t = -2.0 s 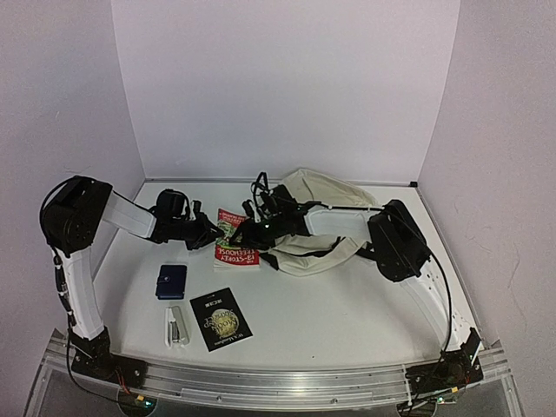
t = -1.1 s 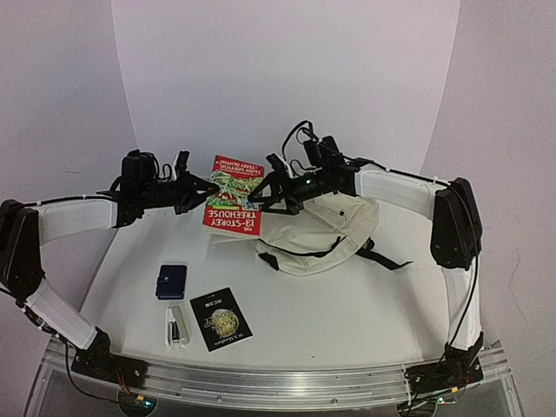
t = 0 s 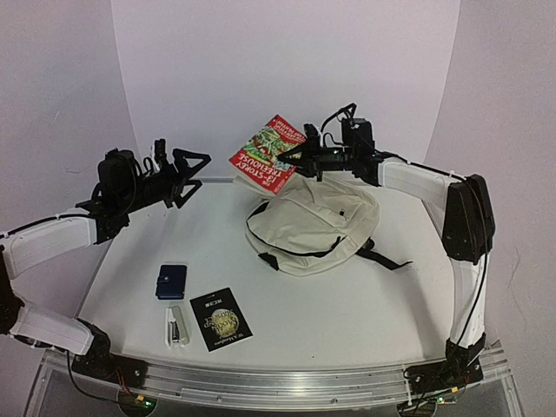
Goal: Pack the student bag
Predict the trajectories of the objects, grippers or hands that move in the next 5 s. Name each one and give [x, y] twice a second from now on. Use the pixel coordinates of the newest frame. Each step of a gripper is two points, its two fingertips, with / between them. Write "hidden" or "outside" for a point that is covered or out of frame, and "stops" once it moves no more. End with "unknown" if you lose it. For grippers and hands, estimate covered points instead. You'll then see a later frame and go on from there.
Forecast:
red paperback book: [269, 156] [267, 158] [264, 159] [260, 164] [257, 179] [255, 206] [227, 214] [191, 222] [186, 223] [196, 235] [226, 230]
robot's left gripper: [200, 182]/[209, 158] [238, 201]/[246, 177] [245, 180]/[246, 169] [246, 176]/[246, 173] [235, 191]/[236, 188] [224, 213]/[226, 210] [191, 231]/[193, 228] [173, 229]/[175, 225] [168, 230]/[170, 226] [179, 243]/[181, 240] [205, 239]/[206, 236]
robot's right gripper: [278, 160]/[280, 164] [276, 155]/[277, 159] [273, 161]/[274, 165] [269, 162]/[272, 174] [278, 171]/[286, 192] [280, 187]/[281, 190] [286, 198]/[298, 200] [272, 253]/[285, 233] [277, 242]/[286, 225] [283, 222]/[285, 218] [292, 191]/[292, 191]

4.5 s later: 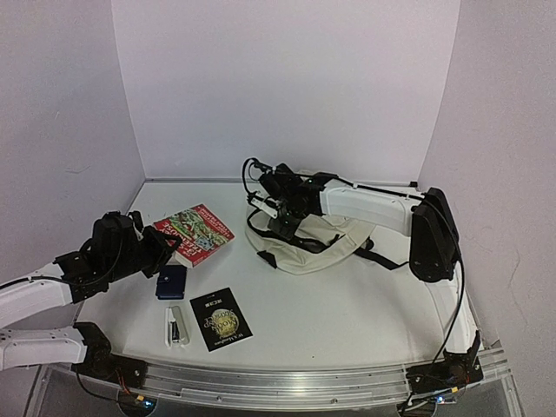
red paperback book: [194, 235] [224, 230] [255, 225] [272, 221] [281, 219] [288, 220] [290, 221] [301, 223] [305, 224] [307, 226] hidden
robot's left gripper: [177, 242]/[179, 239] [201, 240]/[202, 237] [235, 238]/[236, 235] [248, 230]/[249, 227] [254, 227]/[255, 223] [265, 228]/[270, 217] [261, 233]/[262, 230] [282, 221]/[283, 218] [275, 223]/[284, 210] [239, 239]/[265, 221] [207, 304]/[241, 294]
robot's right gripper: [281, 225]/[285, 219] [291, 195]/[291, 195] [292, 189]/[292, 189] [292, 187]/[292, 187] [290, 191]/[290, 191] [289, 192]/[289, 192] [288, 192]/[288, 192] [287, 196]/[287, 196] [288, 195]/[288, 195] [286, 215]/[286, 215] [279, 227]/[298, 219]

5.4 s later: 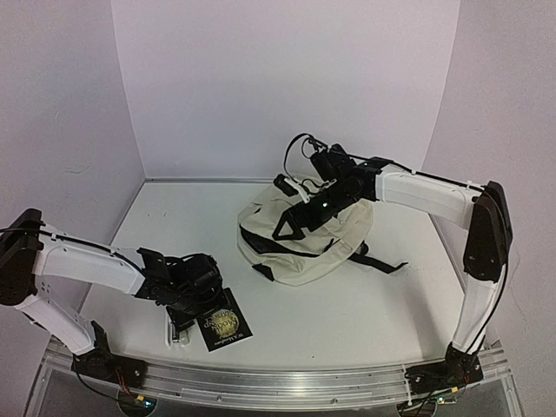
black book with gold moon: [222, 319] [235, 310] [237, 309] [239, 309] [238, 305] [234, 298] [230, 291] [240, 272] [252, 252] [263, 232] [257, 225]
robot's left gripper: [193, 322]/[225, 304] [216, 295]/[242, 278] [219, 290]/[240, 279] [219, 299]/[241, 290] [228, 300]/[247, 293] [230, 300]/[239, 297] [234, 290]/[240, 289] [254, 284]/[260, 285] [259, 284]/[266, 286] [220, 251]/[242, 244] [240, 250]/[253, 241]
robot's right gripper: [275, 237]/[293, 226] [279, 254]/[295, 244] [285, 302]/[294, 292] [267, 317]/[273, 310] [258, 312]/[262, 309] [255, 309]/[260, 305] [270, 271]/[284, 265] [279, 275]/[286, 270] [283, 275]/[283, 275] [291, 223]/[291, 223] [286, 214]/[286, 214]

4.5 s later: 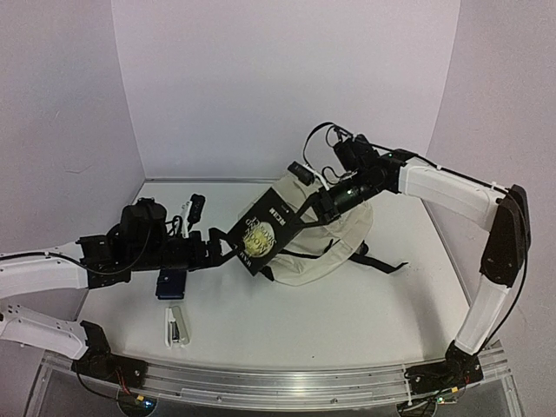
black book with gold moon: [263, 232] [257, 225] [251, 219] [238, 214] [203, 221] [203, 235] [226, 233] [254, 229] [271, 226] hidden hidden
robot's left gripper: [221, 252]/[243, 246] [239, 252]/[253, 243] [239, 243]/[243, 239] [228, 234]/[228, 234] [197, 242]/[197, 242] [196, 251]/[196, 251] [228, 275]/[228, 275] [261, 248]/[261, 247] [272, 232]/[272, 232] [283, 228]/[292, 217] [257, 242]/[282, 225]
robot's right gripper: [290, 228]/[290, 228] [287, 214]/[287, 214] [287, 213]/[287, 213] [283, 216]/[292, 216] [268, 253]/[282, 232] [277, 232]/[282, 223] [285, 208]/[285, 207] [285, 199]/[285, 199] [281, 202]/[282, 201] [283, 202]/[283, 202] [280, 210]/[286, 206]

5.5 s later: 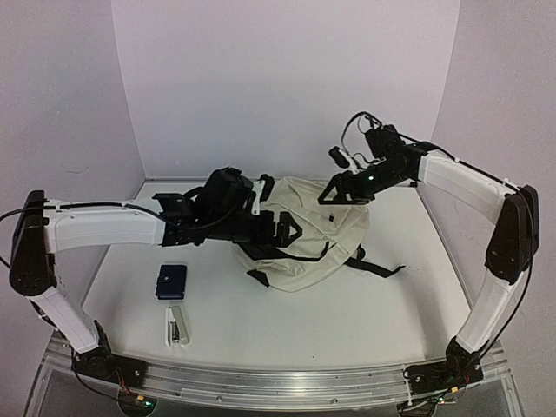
robot's left gripper: [269, 233]/[301, 233] [321, 229]/[345, 236] [326, 242]/[342, 247] [323, 246]/[336, 250] [321, 246]/[329, 248] [322, 252]/[322, 252] [323, 244]/[323, 244] [316, 253]/[316, 253] [291, 261]/[291, 261] [293, 251]/[293, 251] [294, 246]/[294, 246]
robot's right gripper: [319, 203]/[333, 203] [351, 219]/[362, 225] [352, 222]/[362, 229] [351, 224]/[360, 230] [350, 225]/[359, 232] [348, 231]/[358, 239] [334, 243]/[346, 251] [339, 242]/[339, 242] [347, 232]/[348, 232] [320, 243]/[328, 234] [314, 263]/[316, 246]

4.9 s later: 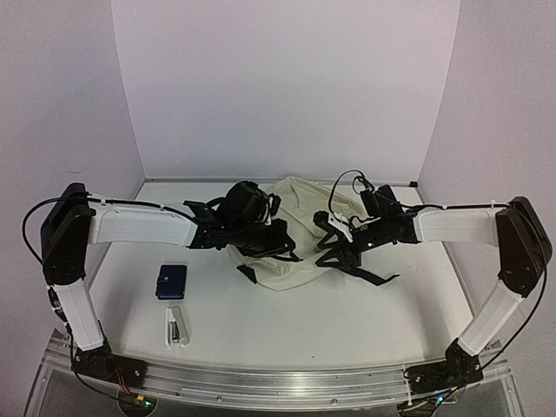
cream backpack: [297, 234] [297, 234] [300, 231] [302, 232] [304, 233] [304, 233] [305, 232] [305, 236] [307, 240] [307, 243] [307, 246]
robot's left gripper: [293, 246]/[293, 246] [291, 248]/[291, 248] [269, 247]/[269, 247] [238, 234]/[238, 234] [246, 235]/[246, 235] [261, 236]/[261, 236] [259, 230]/[259, 230] [236, 223]/[236, 223] [246, 231]/[246, 231] [243, 224]/[243, 224] [225, 218]/[242, 208]
robot's right gripper: [317, 263]/[318, 247] [304, 267]/[305, 257] [306, 252]/[306, 252] [322, 254]/[322, 254] [340, 256]/[342, 241] [288, 248]/[290, 230] [283, 251]/[283, 250] [303, 263]/[303, 262] [314, 275]/[314, 275] [303, 273]/[303, 273] [300, 225]/[311, 209]

